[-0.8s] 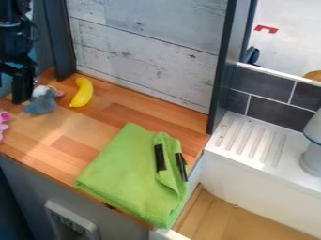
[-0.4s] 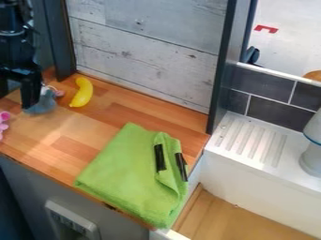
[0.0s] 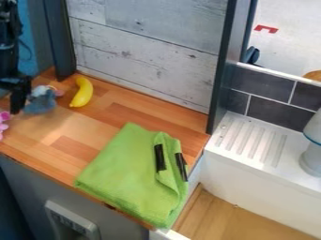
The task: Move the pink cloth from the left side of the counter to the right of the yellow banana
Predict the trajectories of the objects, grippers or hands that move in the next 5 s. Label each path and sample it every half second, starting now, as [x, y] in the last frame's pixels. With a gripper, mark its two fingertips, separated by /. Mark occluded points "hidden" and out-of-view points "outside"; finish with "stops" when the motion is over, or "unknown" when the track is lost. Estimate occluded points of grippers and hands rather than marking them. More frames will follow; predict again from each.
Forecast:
pink cloth toy: [1, 125] hidden hidden [4, 114] [45, 90] [96, 74] [128, 93] [121, 97] [120, 101] [125, 105] [125, 105]
black robot gripper: [15, 113]/[0, 101] [6, 128]/[0, 116] [0, 135]/[0, 125] [5, 122]/[0, 115] [49, 92]/[38, 88] [99, 79]/[87, 77] [128, 101]/[118, 99] [121, 104]/[111, 101] [121, 109]/[108, 104] [124, 107]/[107, 101] [116, 86]/[92, 79]

